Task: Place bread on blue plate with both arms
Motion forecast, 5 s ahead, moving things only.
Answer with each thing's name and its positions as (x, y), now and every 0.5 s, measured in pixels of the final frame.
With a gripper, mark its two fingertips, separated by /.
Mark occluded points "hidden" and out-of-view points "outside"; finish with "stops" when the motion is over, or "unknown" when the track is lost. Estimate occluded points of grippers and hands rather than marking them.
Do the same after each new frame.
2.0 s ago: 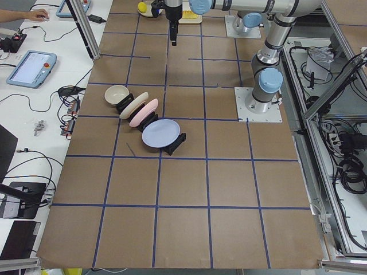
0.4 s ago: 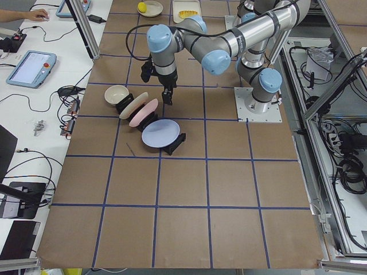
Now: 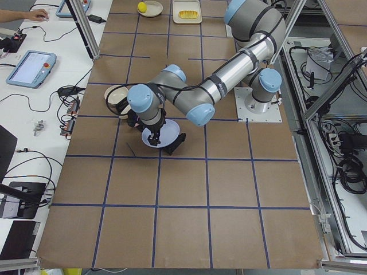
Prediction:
blue plate: (161, 133) (161, 133) (161, 133) (162, 131) (164, 124) (173, 101) (182, 79) (186, 61) (180, 52) (175, 51) (170, 56)
yellow ridged bread: (188, 14) (188, 14) (188, 14) (188, 14) (188, 14) (188, 11) (188, 8) (188, 6) hidden hidden hidden
right gripper: (155, 145)/(152, 142) (149, 151)/(149, 148) (142, 157)/(147, 154) (143, 153)/(147, 151) (147, 144)/(150, 142) (158, 119)/(161, 118) (170, 95)/(172, 93) (175, 75)/(177, 73) (170, 64)/(171, 63) (164, 61)/(165, 59) (158, 63)/(160, 61)
left gripper: outside outside (182, 14)/(182, 11) (184, 16)/(184, 12) (186, 16)/(186, 12) (186, 13)/(186, 9) (185, 10)/(185, 7) (185, 7)/(185, 5) outside outside outside

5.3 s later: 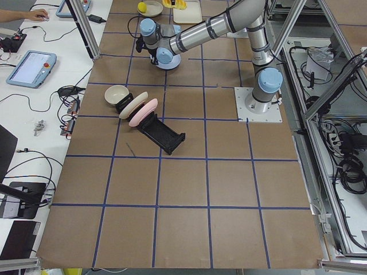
yellow ridged bread: (174, 3) (169, 21) (164, 38) (163, 47) (164, 52) (165, 55) (165, 60) stops
right gripper: (154, 64)/(155, 62) (157, 62)/(157, 60) (160, 60)/(159, 57) (165, 52)/(164, 49) (169, 45)/(168, 43) stops
left gripper: (173, 5)/(173, 2) (168, 22)/(168, 19) (162, 40)/(162, 36) (162, 49)/(162, 45) (163, 53)/(163, 50) (163, 54)/(163, 50) (163, 53)/(163, 50) (167, 40)/(167, 37) (169, 32)/(169, 30) stops

